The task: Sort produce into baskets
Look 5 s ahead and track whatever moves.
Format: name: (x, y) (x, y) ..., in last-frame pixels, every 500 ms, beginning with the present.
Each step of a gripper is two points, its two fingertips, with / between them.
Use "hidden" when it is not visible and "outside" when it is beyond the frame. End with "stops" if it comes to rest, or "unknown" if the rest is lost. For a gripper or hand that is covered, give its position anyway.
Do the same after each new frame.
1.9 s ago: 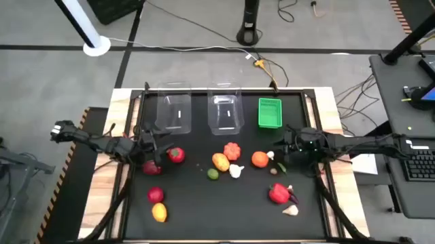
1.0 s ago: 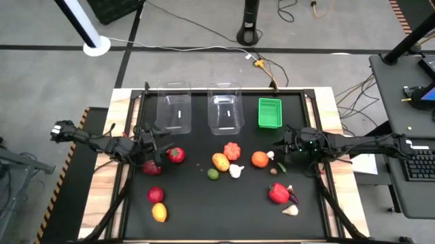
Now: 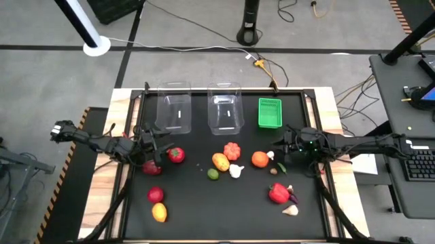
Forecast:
left gripper: (171, 132)/(174, 144) (171, 132)/(174, 144) (171, 133)/(173, 143) (167, 141)/(165, 149) (159, 155)/(152, 160) (153, 163)/(142, 167) (150, 163)/(138, 168) (159, 166)/(143, 171) (163, 168)/(145, 170) (161, 169)/(143, 168) (160, 170)/(142, 168)
right gripper: (271, 142)/(273, 150) (269, 137)/(271, 142) (270, 127)/(271, 130) (267, 123)/(268, 126) (261, 125)/(262, 128) (258, 126)/(259, 129) (258, 126)/(259, 129) (257, 126)/(258, 129) stops

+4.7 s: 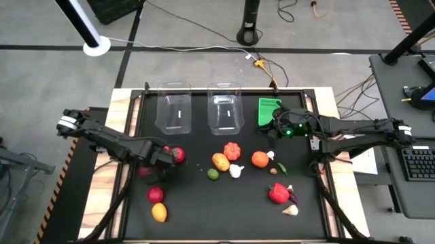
dark red apple: (147, 171) (148, 172) (150, 172) (150, 173) (150, 175) (151, 177) (152, 179) (162, 153) (170, 121) (174, 99) (171, 101)
left gripper: (160, 169)/(142, 167) (159, 171)/(142, 169) (159, 174)/(142, 170) (158, 174)/(142, 171) (158, 175)/(143, 173) (159, 177)/(144, 175) (159, 179)/(144, 177) (166, 149)/(157, 156) (174, 117)/(166, 127) (180, 98)/(169, 104) (179, 100)/(165, 99)
right gripper: (255, 129)/(256, 131) (255, 129)/(256, 131) (254, 129)/(256, 131) (254, 129)/(256, 131) (254, 129)/(256, 131) (254, 129)/(256, 131) (254, 129)/(256, 131) (253, 126)/(255, 129) (252, 121)/(254, 124) (251, 115)/(253, 118) (256, 113)/(257, 116)

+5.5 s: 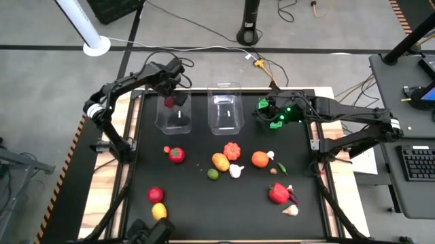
white garlic bulb: (236, 171) (236, 171) (236, 171) (236, 171) (236, 171) hidden hidden hidden (232, 118) (237, 107) (242, 96)
left gripper: (181, 102)/(162, 99) (182, 112)/(164, 111) (183, 122)/(167, 123) (180, 141)/(165, 144) (176, 147)/(161, 151) (171, 148)/(156, 152) (169, 149)/(155, 153) (170, 150)/(155, 154) (171, 150)/(156, 155) (168, 148)/(153, 152) (166, 145)/(151, 150)
right gripper: (256, 110)/(258, 115) (253, 130)/(257, 138) (249, 150)/(255, 160) (237, 160)/(245, 167) (230, 166)/(241, 170) (229, 168)/(241, 171) (230, 168)/(242, 171) (230, 148)/(240, 152) (229, 115)/(237, 123) (234, 104)/(242, 111) (238, 93)/(246, 100)

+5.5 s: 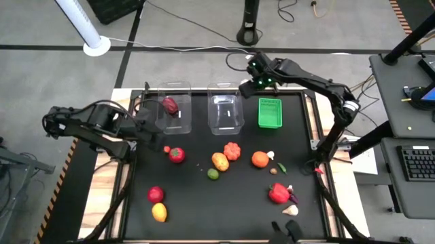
white garlic bulb: (246, 85) (273, 101) (272, 109) (267, 114) (267, 115) (272, 117) stops
left gripper: (164, 143)/(149, 147) (169, 143)/(154, 148) (169, 143)/(154, 148) (169, 144)/(154, 148) (184, 150)/(169, 153) (188, 153)/(169, 152) (187, 154)/(169, 152) stops
right gripper: (243, 83)/(250, 89) (268, 99)/(278, 102) (267, 107)/(277, 111) (262, 108)/(278, 111) stops

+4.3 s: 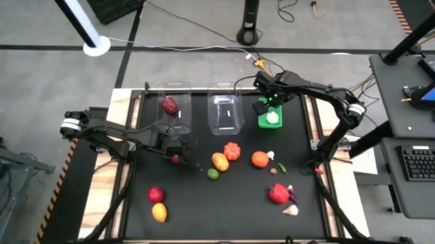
red tomato: (178, 155) (179, 155) (179, 155) (180, 157) (177, 152) (174, 127) (172, 108) (175, 111) (177, 115) (179, 118) (176, 119)
left gripper: (186, 157)/(171, 152) (186, 157)/(171, 153) (187, 157)/(172, 153) (187, 158)/(172, 155) (184, 153)/(169, 151) (182, 128)/(167, 127) (180, 108)/(166, 109) (182, 110)/(168, 113) (184, 113)/(170, 116) (186, 114)/(171, 119) (185, 110)/(167, 120)
right gripper: (262, 105)/(279, 108) (262, 105)/(279, 108) (262, 105)/(279, 108) (262, 105)/(279, 108) (262, 105)/(279, 108) (262, 105)/(279, 108) (261, 106)/(278, 109) (255, 110)/(272, 114) (250, 114)/(267, 119) (241, 124)/(257, 129) (221, 148)/(237, 154)

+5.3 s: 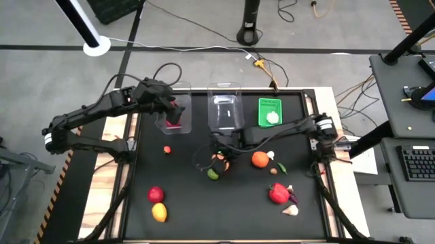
yellow-orange potato: (220, 162) (220, 163) (220, 163) (218, 160) (211, 142) (225, 93) (225, 99) (223, 103) stops
left gripper: (186, 108)/(167, 120) (184, 108)/(167, 120) (180, 108)/(164, 120) (176, 108)/(162, 121) (176, 108)/(162, 121) (174, 121)/(160, 131) (178, 148)/(162, 153) (188, 163)/(171, 166) (197, 169)/(180, 171) (207, 175)/(191, 176) (213, 176)/(197, 178)
right gripper: (213, 159)/(230, 165) (211, 161)/(228, 165) (212, 161)/(227, 165) (212, 158)/(225, 161) (205, 141)/(219, 144) (219, 92)/(232, 95) (219, 98)/(232, 101) (216, 101)/(232, 104) (229, 103)/(247, 109) (251, 113)/(265, 121) (260, 124)/(271, 134)

